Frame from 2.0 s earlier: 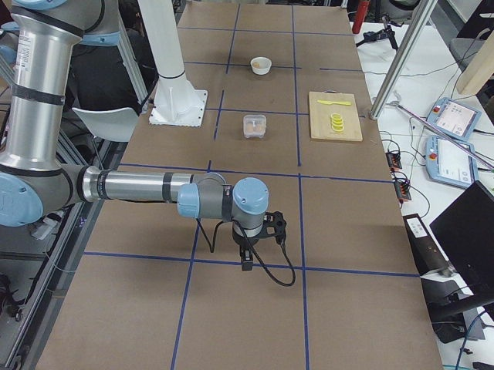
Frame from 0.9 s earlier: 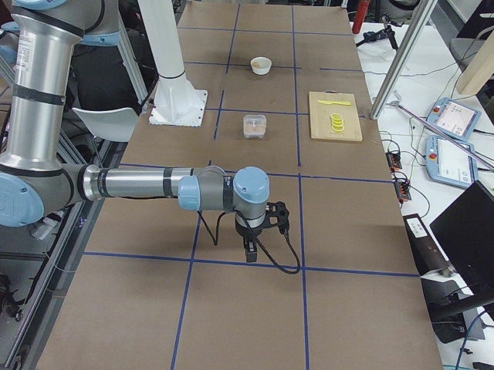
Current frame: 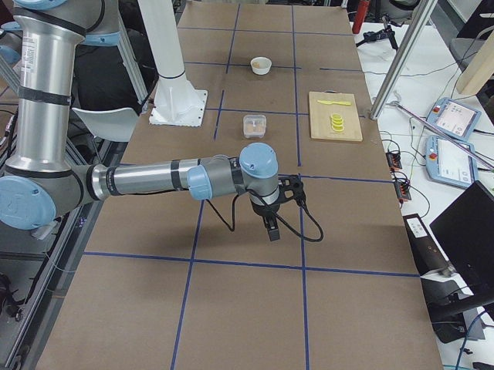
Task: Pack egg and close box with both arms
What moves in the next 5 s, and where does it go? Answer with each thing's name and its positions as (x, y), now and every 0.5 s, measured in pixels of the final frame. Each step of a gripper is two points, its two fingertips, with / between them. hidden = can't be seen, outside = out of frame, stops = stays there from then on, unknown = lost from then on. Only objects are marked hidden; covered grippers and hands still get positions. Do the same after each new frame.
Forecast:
robot's left gripper: outside outside/(289, 6) (292, 23)/(282, 28) (279, 48)/(268, 52) (273, 55)/(262, 59) (270, 59)/(259, 62) (266, 63)/(256, 66) (265, 64)/(255, 67) stops

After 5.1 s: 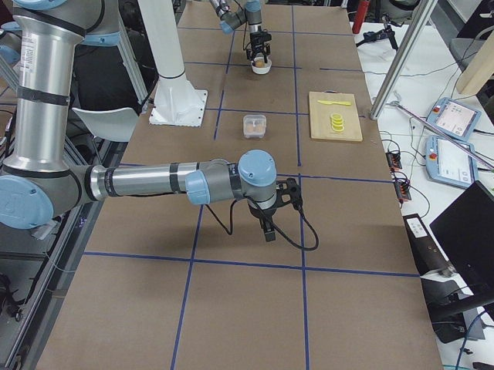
robot's left gripper: (264, 66)/(253, 69) (264, 67)/(253, 71) (262, 68)/(254, 71) (262, 69)/(255, 71) (263, 67)/(253, 70) (263, 66)/(253, 69) (263, 65)/(252, 69) (263, 66)/(253, 69) (263, 66)/(254, 69) (266, 62)/(257, 65) (273, 64)/(264, 67)

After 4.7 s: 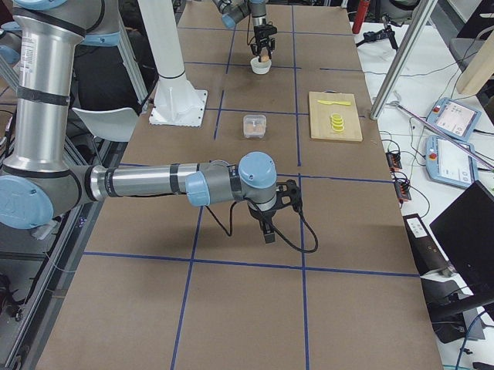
brown egg: (265, 59) (259, 70) (253, 82) (248, 94) (248, 104) (249, 109) (250, 113) (251, 115) stops
robot's left gripper: (270, 62)/(261, 65) (274, 66)/(266, 68) (264, 80)/(259, 79) (251, 98)/(248, 97) (251, 110)/(248, 109) (253, 112)/(251, 111) (254, 115)/(252, 116) (253, 118)/(251, 118) stops

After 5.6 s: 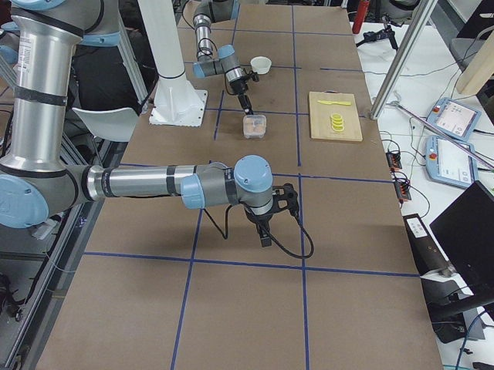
robot's left gripper: (252, 119)/(249, 119) (252, 115)/(249, 115) (258, 101)/(252, 101) (276, 75)/(269, 81) (294, 37)/(285, 45) (294, 4)/(287, 13) outside stops
robot's right gripper: (260, 216)/(266, 241) (259, 216)/(266, 242) (260, 215)/(266, 241) (263, 211)/(268, 237) (269, 195)/(271, 221) (271, 176)/(272, 201) (264, 156)/(263, 177) (251, 151)/(249, 167) (256, 130)/(255, 144) (260, 113)/(259, 127) (270, 108)/(269, 122)

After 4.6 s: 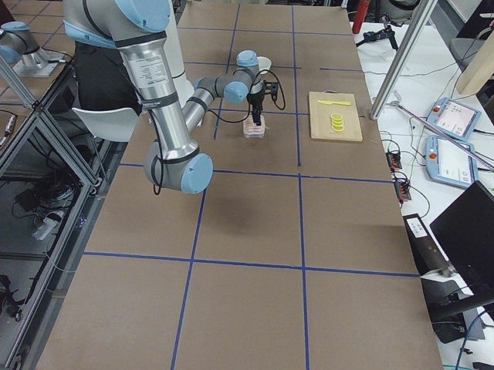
robot's right gripper: (261, 111)/(259, 125) (272, 109)/(272, 123) (290, 132)/(296, 148) (279, 195)/(288, 217) (253, 227)/(258, 253) (251, 229)/(255, 255) (252, 229)/(256, 255) (251, 231)/(255, 258) (249, 237)/(253, 263) stops

